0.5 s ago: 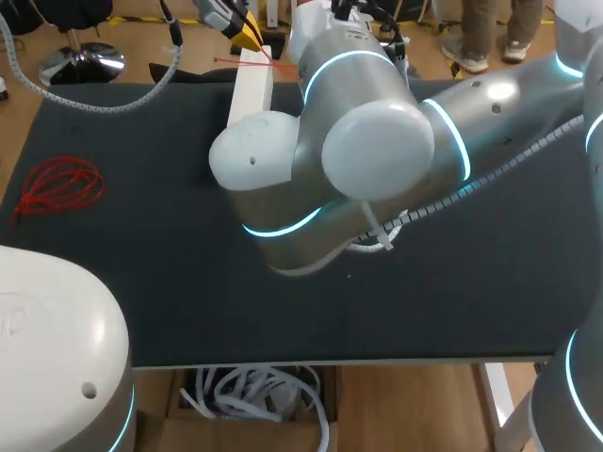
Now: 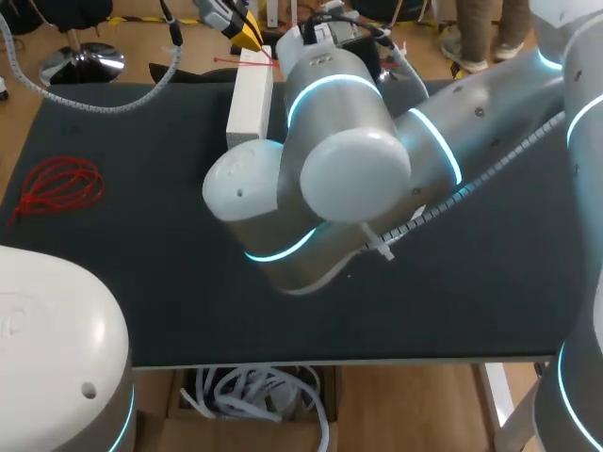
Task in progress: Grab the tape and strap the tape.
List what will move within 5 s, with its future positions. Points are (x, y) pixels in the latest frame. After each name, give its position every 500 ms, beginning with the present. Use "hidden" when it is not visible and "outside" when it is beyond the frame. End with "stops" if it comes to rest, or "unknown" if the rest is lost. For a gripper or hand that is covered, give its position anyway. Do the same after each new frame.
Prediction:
robot's right gripper: (333, 15) (329, 13) (321, 2) (309, 8) (304, 14) (301, 16) (297, 18) (291, 23) (283, 27) (277, 32) (278, 32)

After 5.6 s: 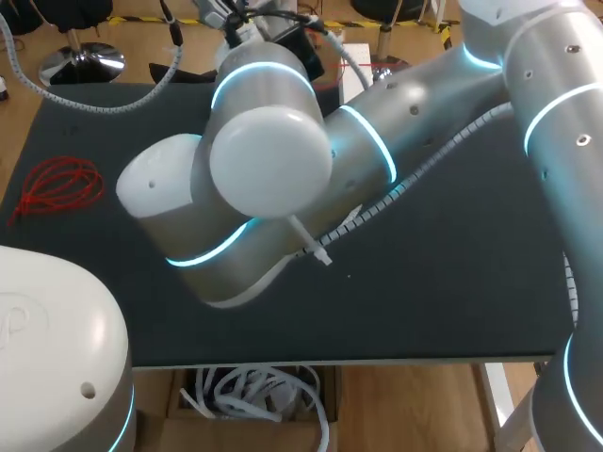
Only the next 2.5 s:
red cable coil: (303, 64) (303, 61) (303, 58) (251, 87) (198, 116) (156, 139)
robot's left gripper: (256, 40) (256, 40) (256, 40) (243, 54) (178, 106) (95, 131)
robot's right gripper: (281, 20) outside outside outside stops

